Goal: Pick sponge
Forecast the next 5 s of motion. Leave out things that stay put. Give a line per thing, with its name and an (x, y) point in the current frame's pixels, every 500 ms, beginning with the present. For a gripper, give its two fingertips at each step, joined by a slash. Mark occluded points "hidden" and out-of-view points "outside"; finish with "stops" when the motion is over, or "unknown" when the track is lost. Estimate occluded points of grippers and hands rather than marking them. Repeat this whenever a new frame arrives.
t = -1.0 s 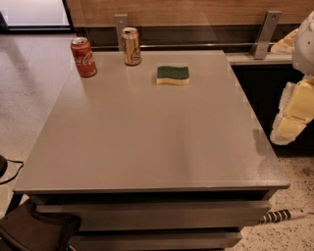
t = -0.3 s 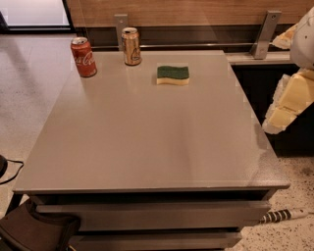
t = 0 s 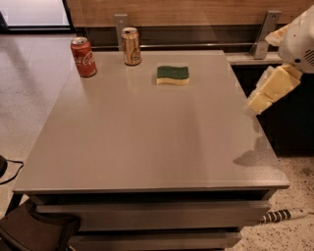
green and yellow sponge: (173, 76) (173, 76) (173, 76) (173, 76) (173, 76) (173, 76) (173, 76) (170, 76) (166, 77) (165, 77) (163, 76)
cream robot gripper: (248, 111)/(267, 39) (217, 86)/(244, 26) (196, 68)/(229, 17) (194, 68)/(227, 21) (183, 73)/(215, 34) (170, 81)/(200, 50) (163, 87)/(192, 60) (163, 88)/(187, 67) (165, 85)/(179, 72) (164, 83)/(175, 72) (163, 82)/(174, 71)

